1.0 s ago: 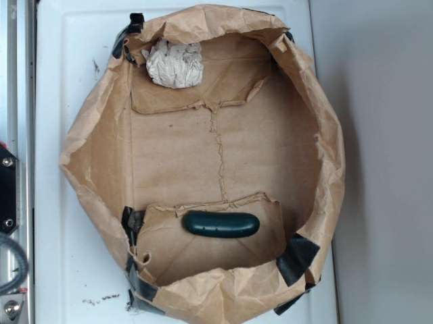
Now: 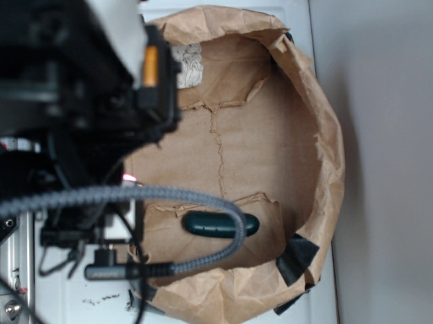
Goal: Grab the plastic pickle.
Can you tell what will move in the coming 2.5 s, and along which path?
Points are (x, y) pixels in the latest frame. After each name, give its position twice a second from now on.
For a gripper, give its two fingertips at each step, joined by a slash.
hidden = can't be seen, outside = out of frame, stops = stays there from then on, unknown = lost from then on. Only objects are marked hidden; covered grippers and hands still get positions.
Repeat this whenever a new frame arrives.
dark green plastic pickle: (221, 224) (221, 224) (221, 224) (220, 224) (220, 225) (225, 250)
black robot gripper: (112, 122)/(159, 122) (145, 127)/(193, 130) (180, 133)/(227, 137) (195, 168)/(241, 171) (183, 229)/(227, 244) (175, 255)/(216, 269)

